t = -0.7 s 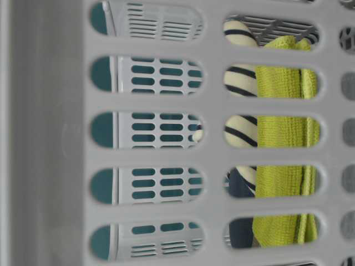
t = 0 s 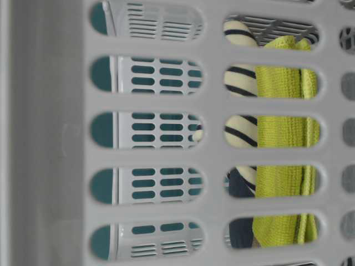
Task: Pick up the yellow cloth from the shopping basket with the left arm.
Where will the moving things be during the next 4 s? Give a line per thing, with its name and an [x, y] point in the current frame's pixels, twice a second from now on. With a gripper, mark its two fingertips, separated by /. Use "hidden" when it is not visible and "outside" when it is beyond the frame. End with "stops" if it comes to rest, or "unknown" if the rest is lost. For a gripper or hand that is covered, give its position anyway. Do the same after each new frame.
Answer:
yellow cloth: [286, 142] [286, 142] [286, 142] [286, 142] [286, 143] [288, 146] [249, 147] [138, 146] hidden
black robot gripper: outside outside outside outside [269, 140]/[259, 159] [311, 138]/[304, 157] [262, 134]/[260, 145] [133, 126]/[132, 139] outside

